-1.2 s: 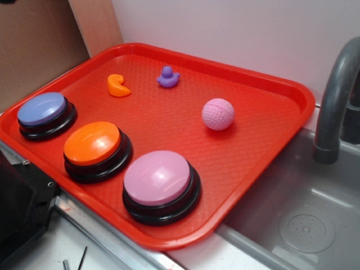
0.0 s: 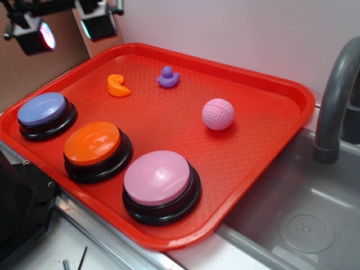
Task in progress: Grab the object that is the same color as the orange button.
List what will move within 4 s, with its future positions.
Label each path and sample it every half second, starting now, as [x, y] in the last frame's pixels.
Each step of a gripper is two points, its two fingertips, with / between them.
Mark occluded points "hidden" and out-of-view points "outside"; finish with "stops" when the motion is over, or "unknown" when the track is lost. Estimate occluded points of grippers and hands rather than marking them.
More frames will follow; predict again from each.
curved orange toy: [118, 86] [118, 86] [118, 86] [118, 85] [119, 85] [119, 86] [118, 79] [116, 72] [115, 64]
robot's right gripper: [54, 55]/[104, 44] [88, 80]/[126, 64] [98, 88]/[130, 72] [104, 93]/[133, 77] [106, 99]/[134, 81] [111, 98]/[128, 86] [114, 98]/[130, 87] [116, 94]/[133, 85] [110, 71]/[130, 64]

